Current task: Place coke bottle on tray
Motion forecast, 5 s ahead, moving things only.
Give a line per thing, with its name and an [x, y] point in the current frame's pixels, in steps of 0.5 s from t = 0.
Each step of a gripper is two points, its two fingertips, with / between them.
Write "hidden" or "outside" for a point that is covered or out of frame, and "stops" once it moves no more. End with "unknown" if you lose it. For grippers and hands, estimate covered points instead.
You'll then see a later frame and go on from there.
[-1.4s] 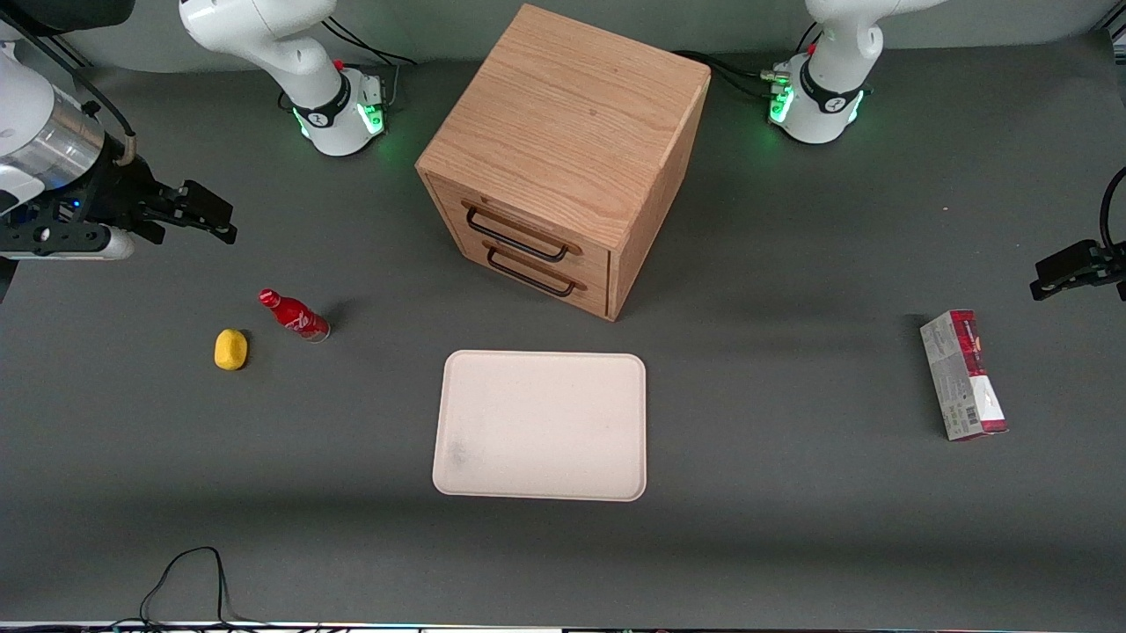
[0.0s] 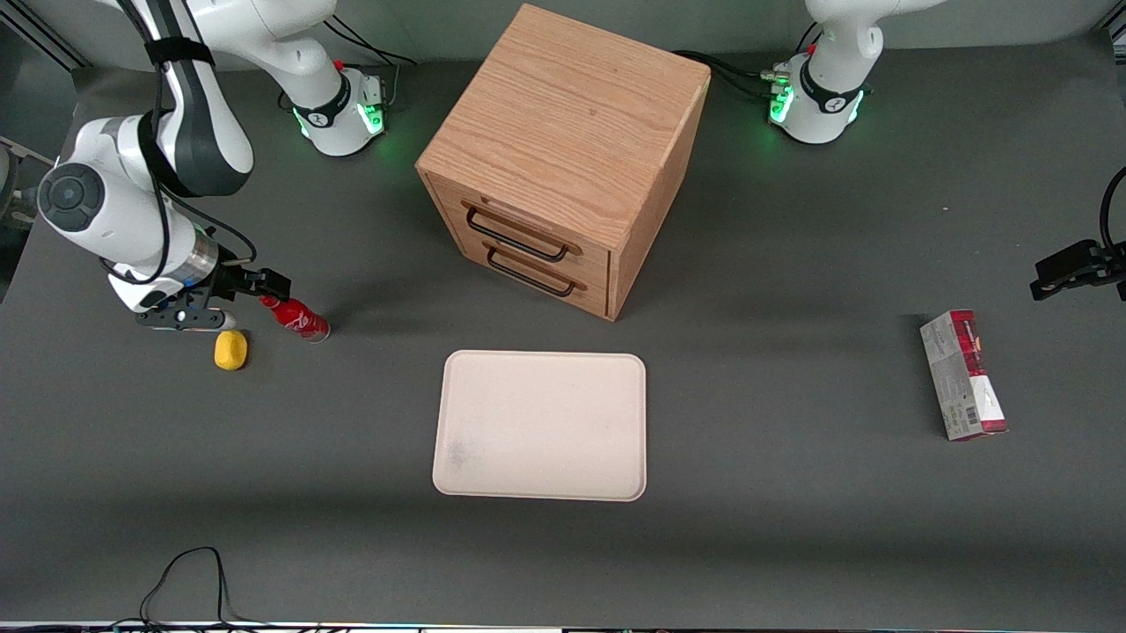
red coke bottle: [296, 316] [296, 316] [296, 316] [290, 316] [279, 326] [321, 363] [423, 421] [464, 456] stops
left gripper: [285, 297]/[288, 281] [284, 302]/[288, 286] [282, 307]/[287, 290] [275, 308]/[281, 291] [257, 316]/[262, 296] [300, 355]/[306, 330] [417, 414]/[426, 388] [467, 453]/[477, 425] [476, 462]/[487, 435] [447, 444]/[456, 420] [341, 360]/[342, 339]

